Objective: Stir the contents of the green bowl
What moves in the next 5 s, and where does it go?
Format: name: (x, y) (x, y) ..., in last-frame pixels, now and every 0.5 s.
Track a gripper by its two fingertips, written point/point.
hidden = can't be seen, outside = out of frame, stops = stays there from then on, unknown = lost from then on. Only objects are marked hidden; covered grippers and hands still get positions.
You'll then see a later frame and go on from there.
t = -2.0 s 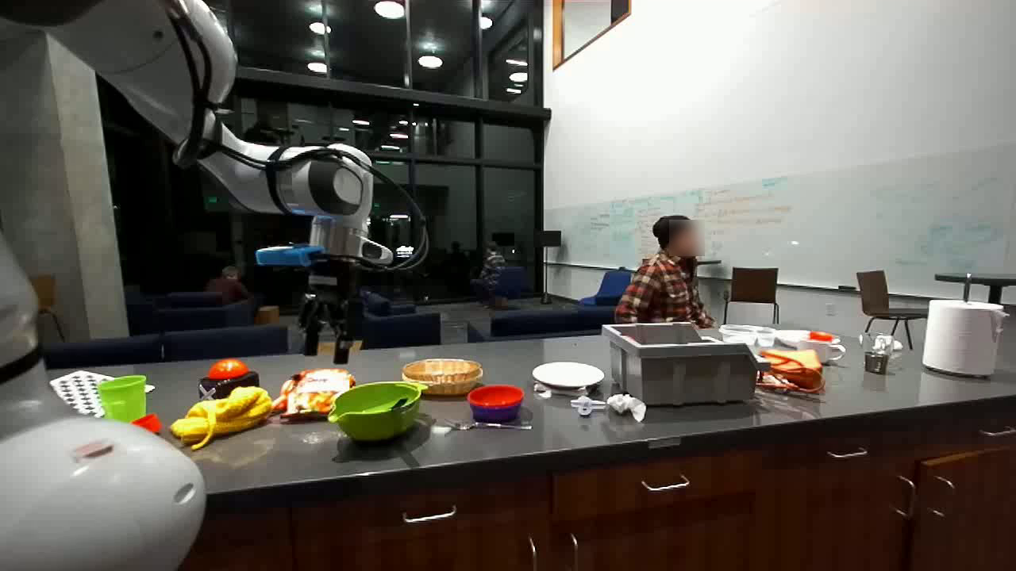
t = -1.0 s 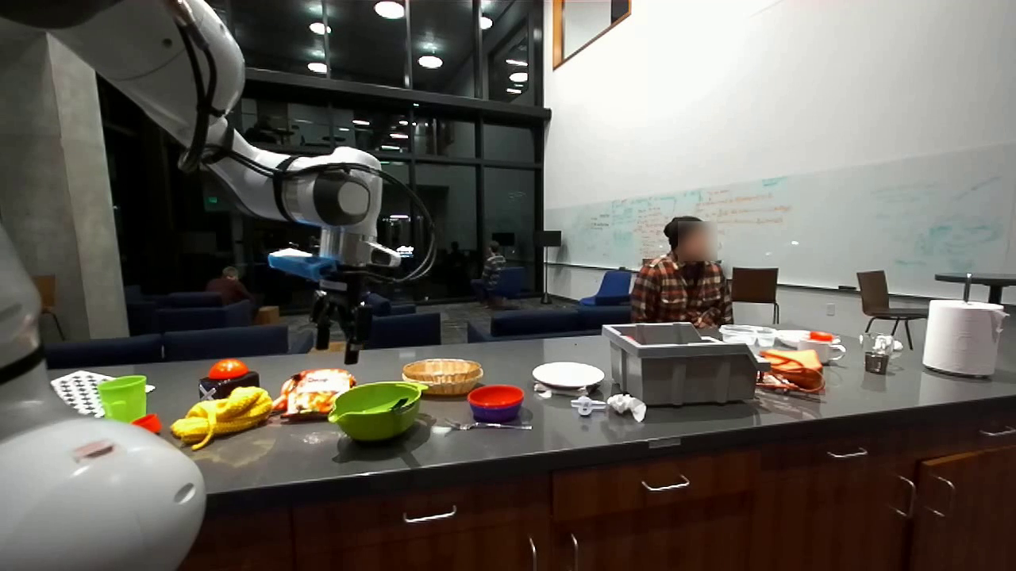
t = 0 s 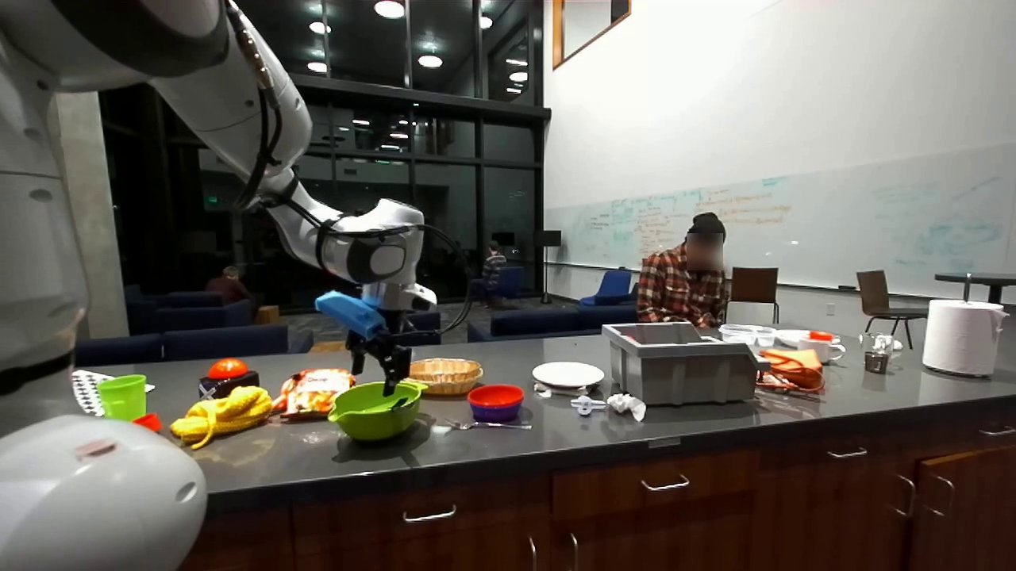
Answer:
gripper: (389, 395)/(359, 376) (404, 391)/(367, 379) (411, 393)/(372, 385) (424, 406)/(386, 397) (424, 394)/(385, 387) (423, 394)/(382, 389) (431, 388)/(386, 390) (432, 404)/(390, 414) (429, 406)/(388, 416) (426, 405)/(385, 415) (417, 401)/(376, 412)

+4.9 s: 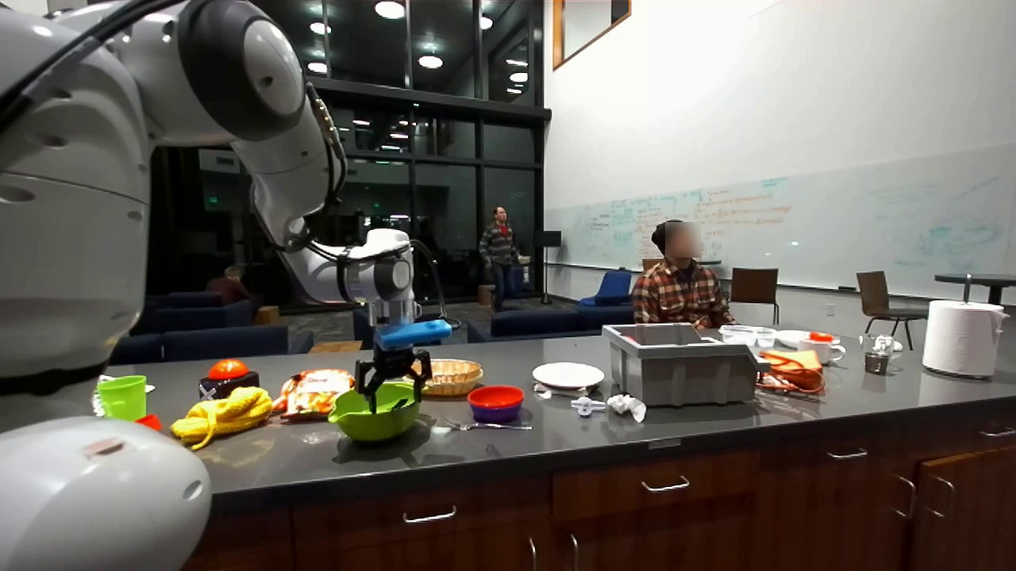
dark green spoon: (379, 412) (379, 412) (379, 412) (380, 412) (382, 411) (383, 405) (387, 393) stops
gripper: (417, 401)/(377, 411) (417, 403)/(377, 414) (417, 407)/(377, 418) (410, 413)/(389, 419) (407, 415)/(398, 418) (410, 403)/(402, 406) (413, 377)/(406, 382) (419, 369)/(411, 374) (420, 370)/(412, 374) (415, 369)/(408, 373) (410, 369)/(403, 373)

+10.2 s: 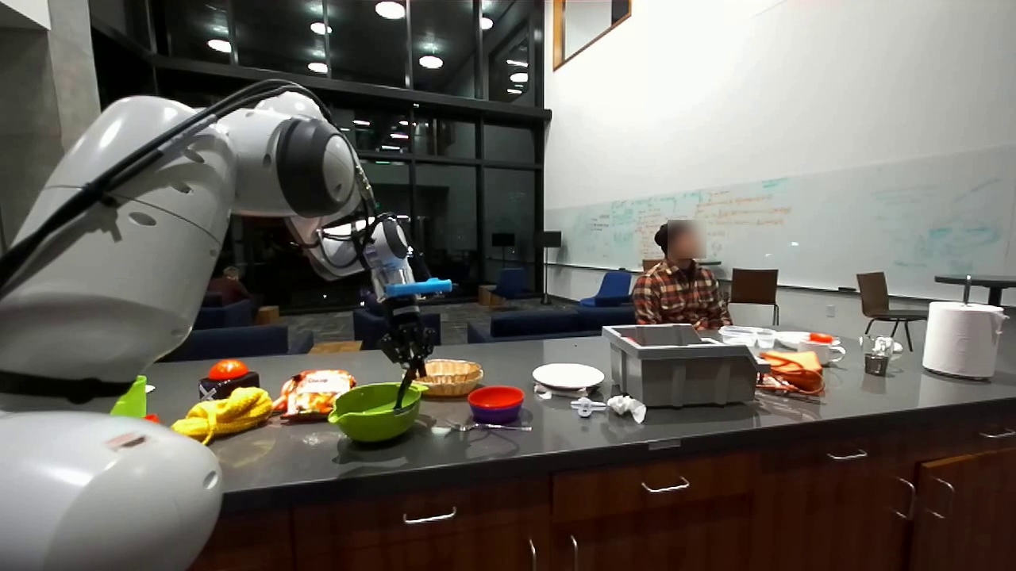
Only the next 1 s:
gripper: (424, 376)/(415, 378) (425, 374)/(409, 378) (424, 370)/(390, 377)

